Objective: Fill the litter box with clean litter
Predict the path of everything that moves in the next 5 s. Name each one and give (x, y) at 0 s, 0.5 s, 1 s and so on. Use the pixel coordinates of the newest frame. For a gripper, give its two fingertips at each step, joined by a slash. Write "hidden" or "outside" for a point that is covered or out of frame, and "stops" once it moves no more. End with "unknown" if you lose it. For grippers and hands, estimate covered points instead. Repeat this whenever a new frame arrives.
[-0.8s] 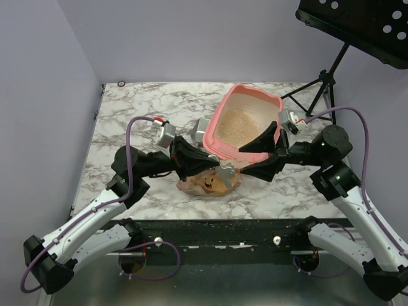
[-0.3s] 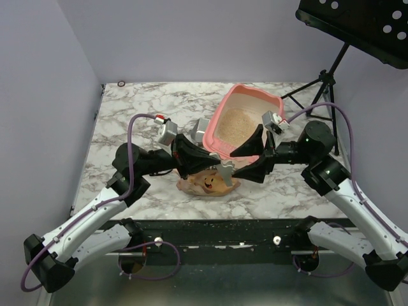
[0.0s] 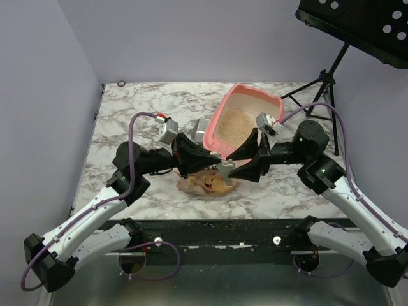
grey bag clip: (224, 168) (224, 161) (227, 151) (229, 142) (226, 146) (224, 152) (221, 158) (223, 161) (226, 167) (226, 173) (226, 173)
robot's left gripper: (221, 157)/(221, 157) (209, 150)/(213, 164) (203, 157)/(208, 169) (201, 165)/(204, 173) (200, 172)/(200, 172) (200, 172)/(200, 172) (199, 172)/(199, 172) (199, 172)/(199, 172) (198, 171)/(199, 171) stops
robot's right gripper: (229, 174)/(227, 159) (231, 159)/(231, 159) (241, 139)/(241, 139) (236, 141)/(236, 141) (228, 146)/(228, 146) (218, 147)/(218, 147) (217, 150)/(217, 150) (224, 159)/(224, 159) (232, 165)/(232, 165) (229, 172)/(229, 172) (227, 172)/(227, 171)

